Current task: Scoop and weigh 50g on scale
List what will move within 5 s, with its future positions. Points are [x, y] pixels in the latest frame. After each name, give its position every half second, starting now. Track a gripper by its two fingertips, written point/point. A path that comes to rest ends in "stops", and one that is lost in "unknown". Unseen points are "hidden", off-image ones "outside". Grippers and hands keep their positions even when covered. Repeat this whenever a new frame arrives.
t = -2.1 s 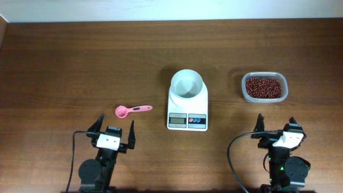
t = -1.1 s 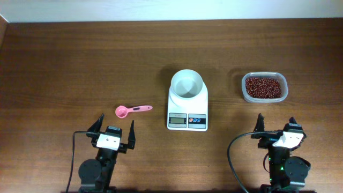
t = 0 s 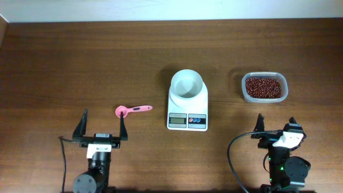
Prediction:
pink measuring scoop: [132, 110] [132, 110] [132, 110] [132, 110] [132, 110] [132, 110] [130, 110] [121, 109] [112, 107] [117, 107] [135, 109]
robot's left gripper: [87, 109]/[121, 111] [89, 108]/[124, 112] [80, 109]/[115, 110] [81, 80]/[114, 80] [104, 108]/[130, 98] [114, 124]/[121, 111] [118, 123]/[122, 116] [107, 110]/[107, 110] [92, 112]/[92, 112] [92, 113]/[92, 113] [117, 112]/[117, 112]
robot's right gripper: [261, 115]/[291, 118] [261, 115]/[291, 118] [261, 115]/[291, 118] [261, 115]/[291, 118] [261, 115]/[291, 118] [261, 115]/[291, 118] [261, 115]/[291, 118] [261, 115]/[291, 118] [247, 118]/[270, 116] [248, 116]/[255, 114] [223, 109]/[228, 115]

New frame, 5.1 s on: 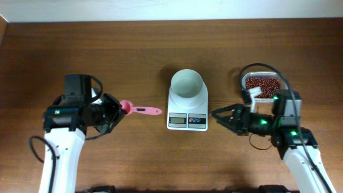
pink measuring scoop: [139, 109] [154, 116] [166, 120] [169, 121] [171, 125] [187, 127] [235, 119] [253, 112] [260, 106] [273, 94] [270, 92]
robot's left gripper: [124, 113]/[124, 112] [139, 117]/[139, 117] [153, 125]/[153, 125] [154, 125]/[155, 125] [154, 127]/[154, 127] [141, 137]/[159, 115] [140, 135]/[158, 115] [177, 120]/[177, 120] [181, 119]/[181, 119] [193, 121]/[193, 121] [193, 120]/[193, 120]
robot's right gripper: [214, 113]/[219, 118] [170, 121]/[179, 119] [165, 117]/[173, 119] [165, 120]/[169, 121] [166, 121]/[168, 122] [181, 132]/[181, 132] [242, 117]/[242, 117] [251, 113]/[251, 114] [259, 106]/[259, 106] [271, 99]/[271, 99] [263, 94]/[264, 94]

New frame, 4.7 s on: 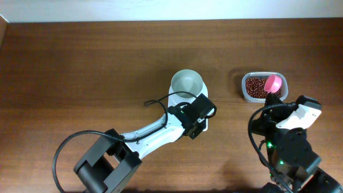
pink measuring scoop: [272, 92] [269, 91] [266, 90] [263, 88] [258, 84] [259, 88] [249, 99] [247, 100] [248, 100] [250, 100] [260, 94]
robot's left gripper: [193, 122]/[193, 122] [193, 119]/[193, 119] [193, 119]/[193, 119] [189, 106]/[189, 107] [138, 80]/[166, 95] [137, 83]/[164, 98] [135, 88]/[162, 103] [113, 89]/[141, 105] [128, 99]/[146, 126] stops
robot's right gripper: [268, 95]/[269, 95] [263, 94]/[264, 94] [263, 94]/[263, 94] [264, 92]/[265, 92] [253, 84]/[253, 84] [259, 90]/[259, 90] [246, 98]/[246, 98] [243, 98]/[244, 98] [243, 98]/[244, 98] [246, 98]/[246, 98] [256, 91]/[256, 91]

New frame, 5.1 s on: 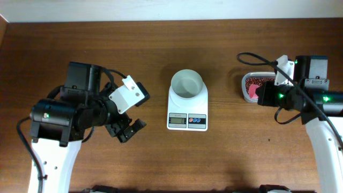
pink measuring scoop: [262, 93] [275, 90] [266, 92] [273, 89] [277, 84] [243, 82] [212, 80] [198, 78] [199, 80] [198, 82] [200, 76]
robot's right gripper: [258, 90]/[258, 90] [276, 85]/[276, 85] [262, 89]/[262, 89] [272, 87]/[272, 87] [278, 84]/[278, 84] [256, 78]/[256, 78] [210, 78]/[210, 78] [199, 79]/[199, 78] stops

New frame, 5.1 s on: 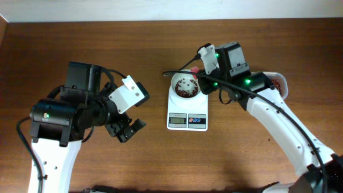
pink measuring scoop: [200, 75] [248, 68] [258, 76] [268, 83] [272, 84] [259, 78] [241, 74] [208, 78] [199, 77] [196, 79] [233, 62]
robot's right gripper: [198, 76]/[198, 75] [271, 75]/[272, 75] [273, 79]/[274, 79] [261, 79]/[261, 79] [271, 81]/[271, 81] [278, 79]/[278, 79] [240, 75]/[240, 75] [203, 78]/[203, 78] [197, 76]/[197, 76] [195, 80]/[195, 80] [229, 64]/[229, 64]

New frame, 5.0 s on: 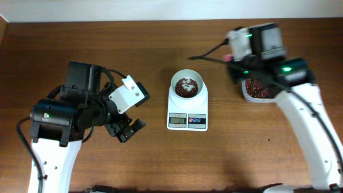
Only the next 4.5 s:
pink measuring scoop: [233, 62] [278, 87] [275, 91] [273, 92] [271, 92] [279, 90] [277, 85] [262, 81] [233, 81] [204, 81]
robot's right gripper: [229, 64]/[229, 64] [276, 83]/[276, 83] [272, 92]/[272, 92] [264, 94]/[264, 94] [271, 91]/[271, 91] [282, 88]/[282, 88] [282, 85]/[282, 85] [253, 80]/[253, 80] [212, 84]/[212, 85] [198, 81]/[198, 81]

